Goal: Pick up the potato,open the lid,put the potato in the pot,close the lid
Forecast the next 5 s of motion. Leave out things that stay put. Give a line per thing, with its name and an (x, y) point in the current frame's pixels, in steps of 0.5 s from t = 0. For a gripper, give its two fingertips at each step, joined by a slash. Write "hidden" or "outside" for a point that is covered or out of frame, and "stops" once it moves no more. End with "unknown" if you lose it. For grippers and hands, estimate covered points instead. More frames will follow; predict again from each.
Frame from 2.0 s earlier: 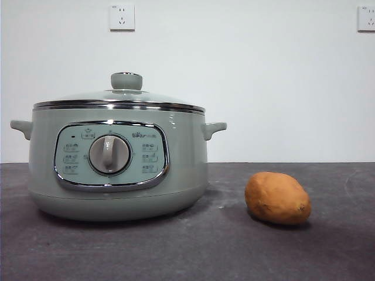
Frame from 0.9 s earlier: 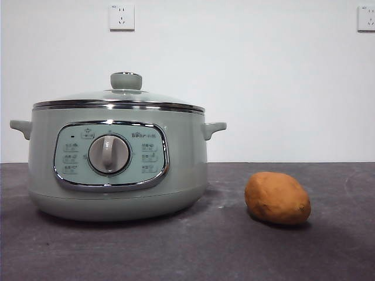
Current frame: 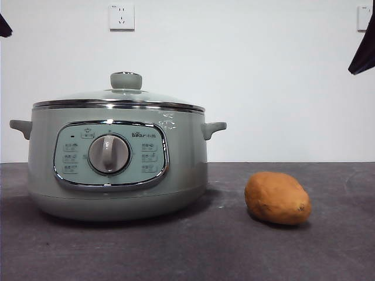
orange-brown potato: (278, 198) (278, 198) (278, 198) (282, 197) (300, 162) (301, 157) (295, 147) (256, 99) (181, 64) (136, 121) hidden
glass pot lid with knob: (120, 97) (120, 97) (120, 97) (120, 97) (120, 97) (120, 97) (111, 80) (90, 37) hidden hidden hidden
left gripper: (12, 31)/(9, 36) (35, 13)/(2, 42) (34, 14)/(1, 41) (36, 18)/(3, 46) (92, 44)/(60, 67) (142, 74)/(110, 85) (136, 65)/(105, 68) (115, 14)/(82, 19) outside outside outside
right gripper: (349, 70)/(353, 74) (300, 58)/(353, 93) (240, 165)/(301, 173) (252, 194)/(306, 190) (267, 160)/(327, 153) (268, 156)/(329, 149) (263, 145)/(323, 139) (229, 95)/(281, 95) (160, 56)/(204, 65) (115, 120)/(154, 125) (105, 141)/(147, 148)

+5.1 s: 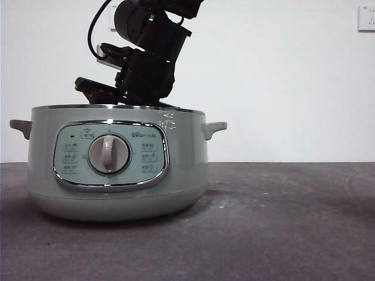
glass pot lid with knob: hidden hidden (91, 53) (112, 86) (120, 97) stops
left gripper: outside outside (118, 33)/(84, 35) (139, 72)/(107, 75) (146, 83)/(114, 87) (150, 59)/(111, 70) outside outside (30, 50)/(28, 56) (12, 39)/(9, 44) outside
right gripper: (104, 143)/(146, 151) (144, 57)/(187, 67) outside outside outside outside outside (312, 41)/(316, 47) (344, 60)/(348, 66) stops

